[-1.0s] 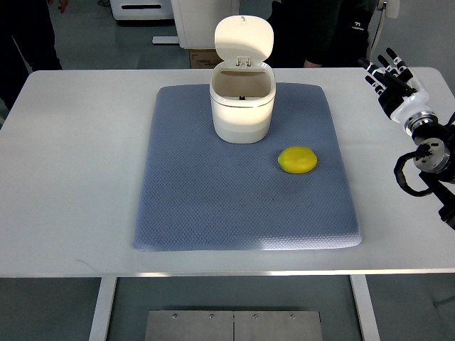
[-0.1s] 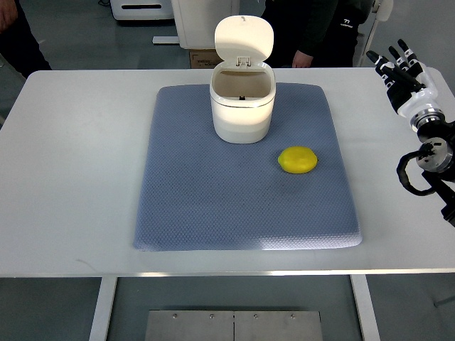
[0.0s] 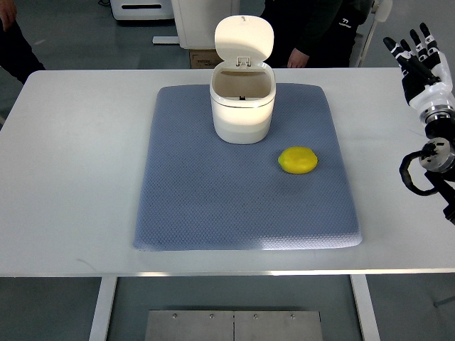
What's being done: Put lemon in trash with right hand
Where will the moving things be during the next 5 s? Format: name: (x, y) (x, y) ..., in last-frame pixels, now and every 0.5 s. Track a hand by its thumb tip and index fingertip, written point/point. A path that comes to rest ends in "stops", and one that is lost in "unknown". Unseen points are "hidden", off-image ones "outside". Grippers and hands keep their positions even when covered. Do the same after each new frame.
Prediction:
yellow lemon: (297, 160) (297, 160) (297, 160) (297, 160) (297, 160) (297, 160) (297, 160) (297, 160) (297, 159) (324, 143) (390, 98)
black and white robot hand: (386, 40)/(423, 25) (393, 42)/(433, 20) (359, 78)/(392, 35) (357, 143)/(370, 81) (326, 168)/(330, 110) (312, 172)/(312, 119) (301, 174)/(299, 125) (293, 174)/(289, 133) (289, 171)/(286, 142) (314, 153)/(313, 128) (379, 109)/(379, 81)

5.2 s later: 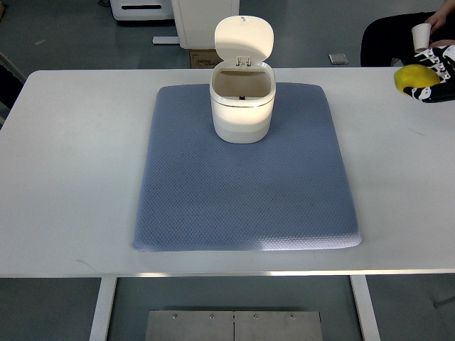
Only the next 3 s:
yellow lemon: (417, 80) (347, 62) (276, 59) hidden hidden hidden hidden
black and white robot hand: (405, 90)/(406, 61) (337, 72)/(337, 43) (267, 69)/(266, 42) (238, 82)/(236, 41) (232, 91)/(230, 28) (252, 80)/(252, 10) (309, 75)/(327, 18)

